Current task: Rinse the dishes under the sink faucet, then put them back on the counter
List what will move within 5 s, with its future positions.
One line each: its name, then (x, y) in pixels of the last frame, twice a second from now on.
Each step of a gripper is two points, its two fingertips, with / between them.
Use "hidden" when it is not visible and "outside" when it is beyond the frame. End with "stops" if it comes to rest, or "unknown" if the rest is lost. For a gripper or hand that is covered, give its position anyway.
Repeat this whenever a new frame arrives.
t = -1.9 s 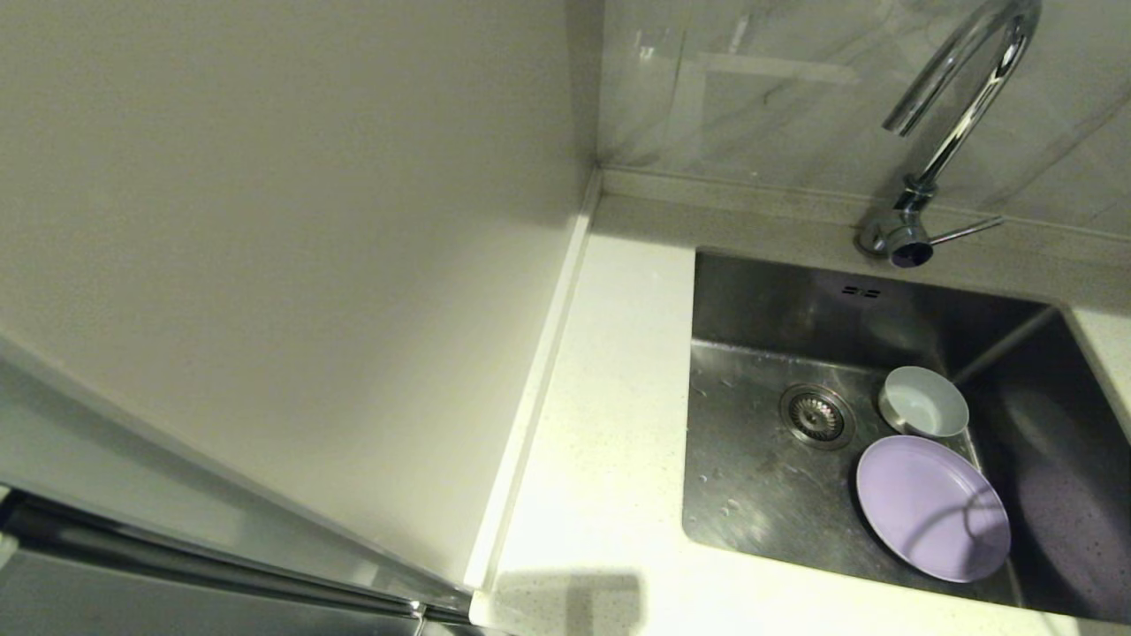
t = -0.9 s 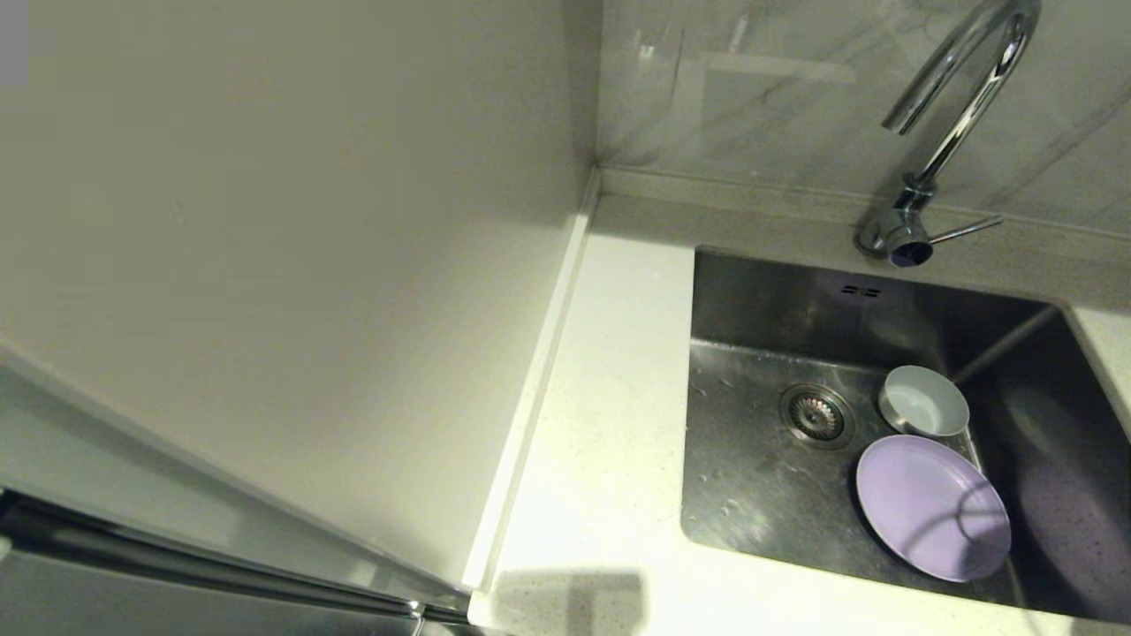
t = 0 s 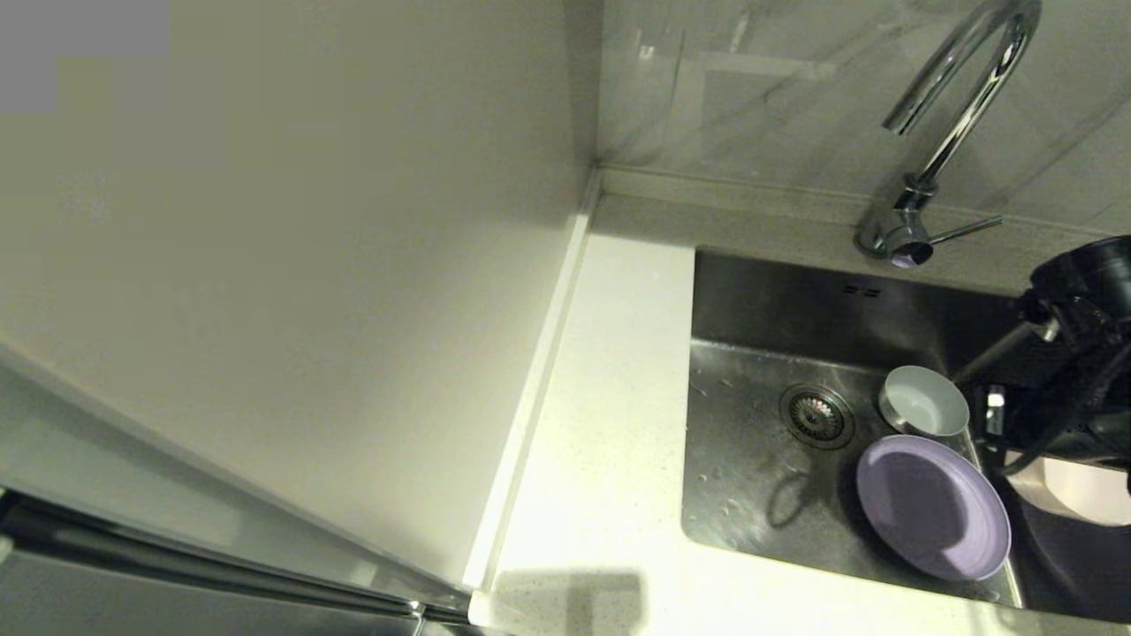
pink bowl: (1085, 477) (961, 444) (935, 449) (933, 453) (936, 463) (919, 473) stops
robot's right gripper: (994, 436)/(999, 437) (888, 420)/(891, 420) (869, 430)/(872, 431) (875, 433)/(878, 434) (884, 442)/(887, 442) (872, 440)/(905, 451) (877, 421)/(934, 441) (968, 377)/(1059, 410) outside outside outside

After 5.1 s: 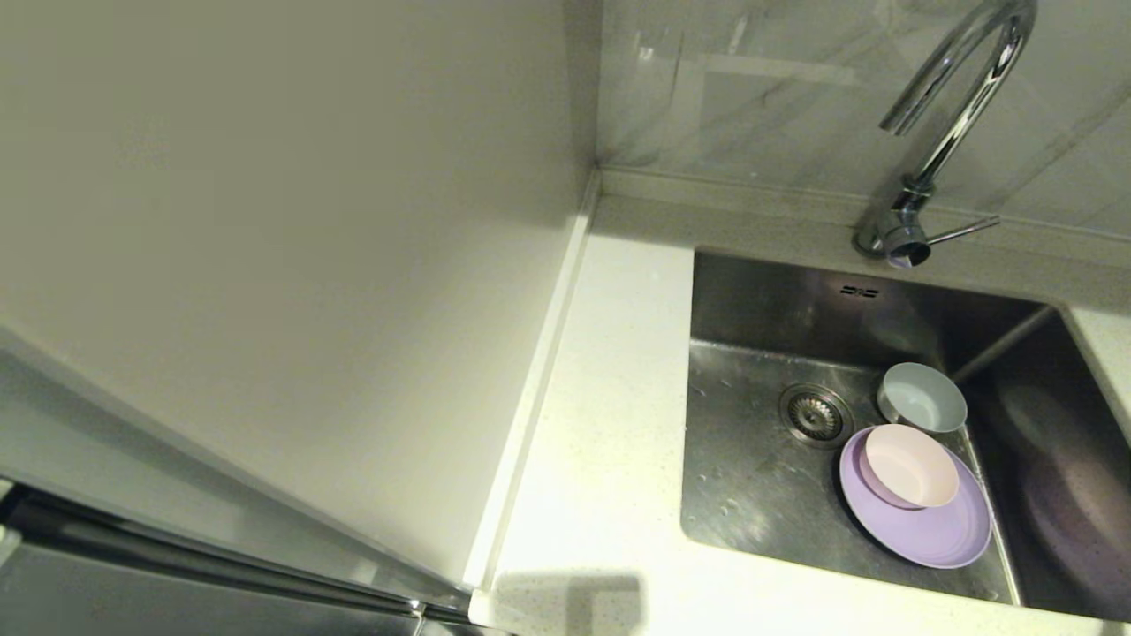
robot's right gripper: outside outside outside outside outside (947, 177)/(950, 177) (931, 185)/(934, 185) (1002, 176)/(1005, 177) (995, 187)/(998, 187) (1024, 189)/(1027, 190) (1021, 193)/(1024, 194)

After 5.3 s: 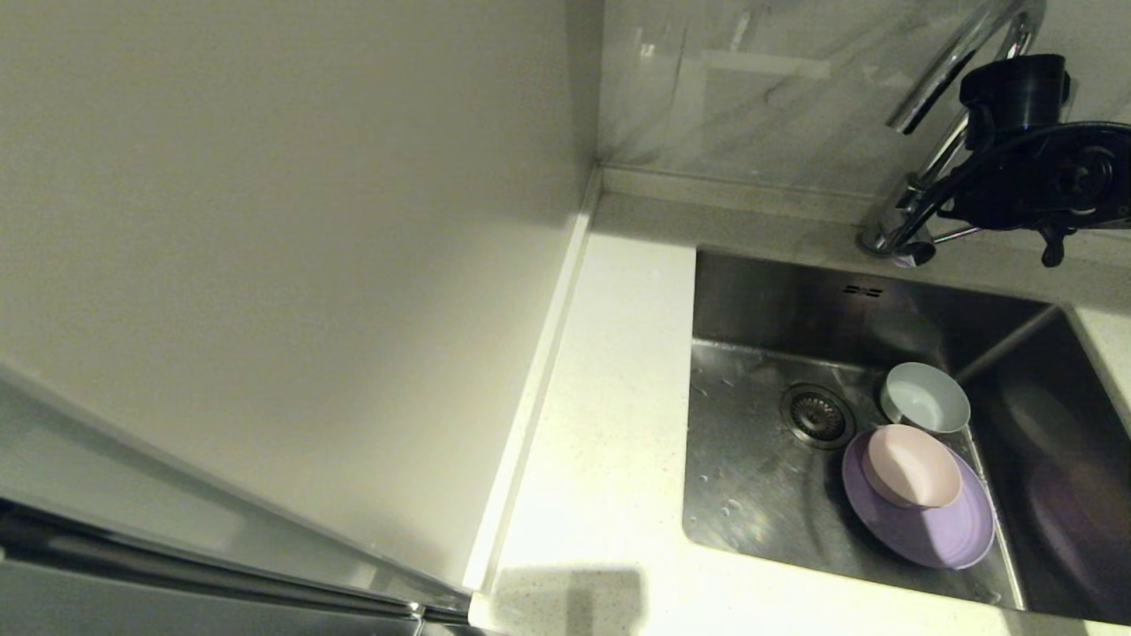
robot's right gripper: (1010, 204)/(1013, 205) (1006, 214)/(1009, 214) (1006, 219)/(1009, 219) (1029, 239)/(1032, 240) (1089, 200)/(1092, 201) outside outside outside outside outside outside

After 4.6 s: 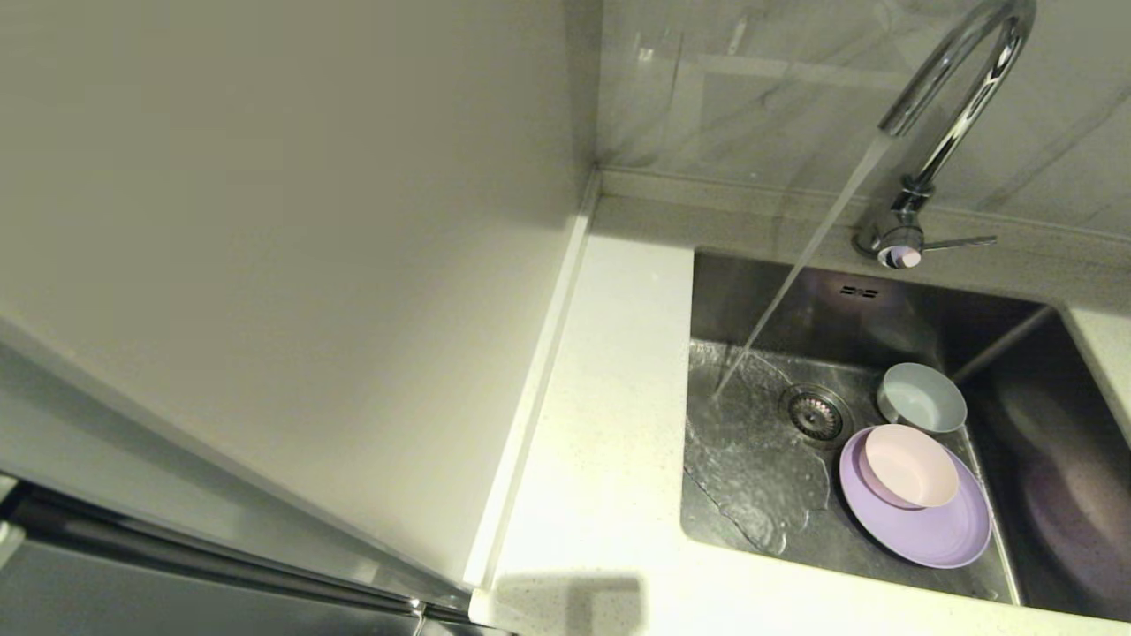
robot's right gripper: outside outside outside outside outside outside outside outside outside (1014, 287)/(1017, 287) (1014, 278)/(1016, 278)

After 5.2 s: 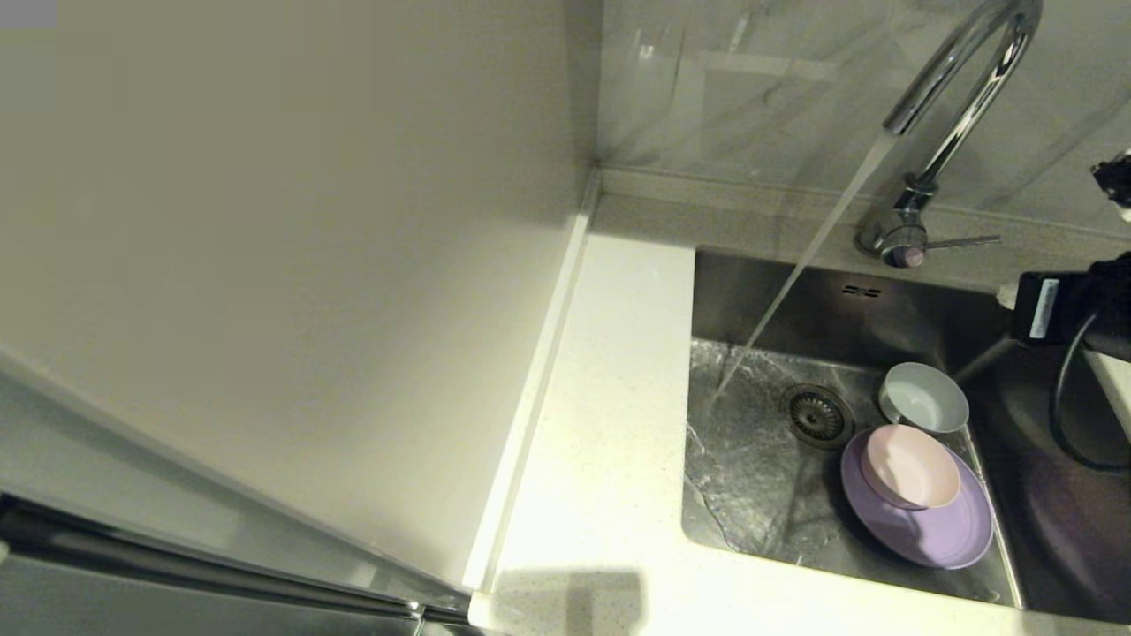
robot's right gripper: (1001, 288)/(1003, 288) (954, 259)/(956, 260) (941, 259)/(944, 259) (952, 249)/(955, 249) (964, 260)/(966, 260) (946, 256)/(948, 256) (927, 255)/(930, 255) (917, 250)/(919, 250) (964, 232)/(966, 232) (993, 260)/(995, 260) (952, 281)/(954, 281)

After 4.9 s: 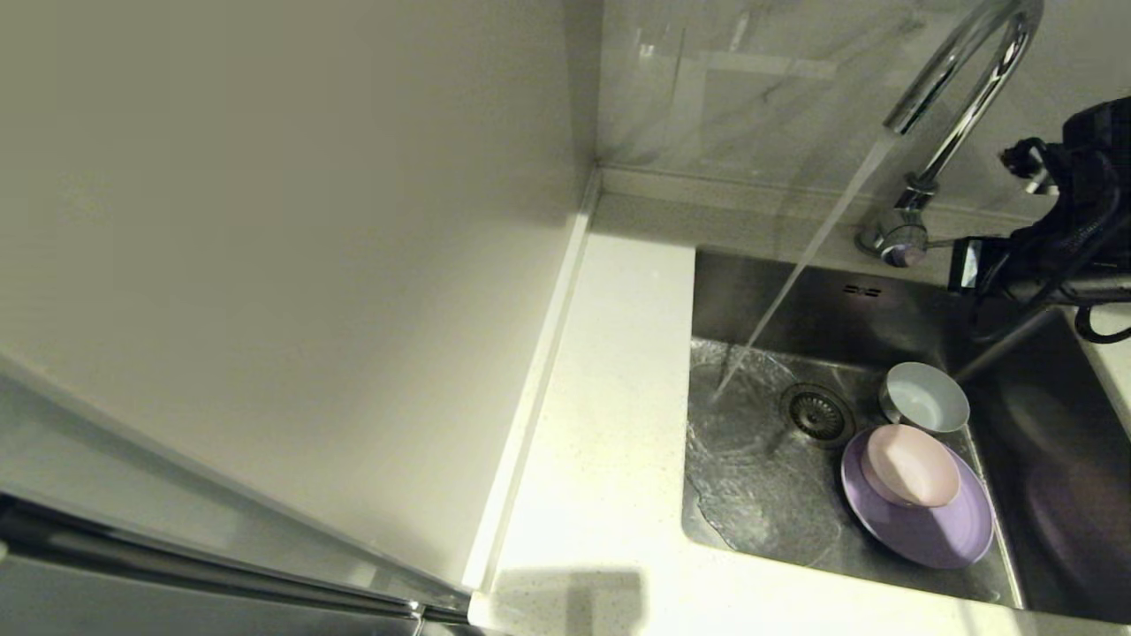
robot's right gripper: (958, 278)/(960, 278) (935, 274)/(938, 275) (941, 267)/(943, 267) (942, 253)/(944, 253) (939, 232)/(942, 232) (943, 223)/(945, 223) (994, 208)/(997, 208) (983, 244)/(985, 244) (977, 255)/(980, 255) (955, 239)/(957, 239) (940, 210)/(942, 210)

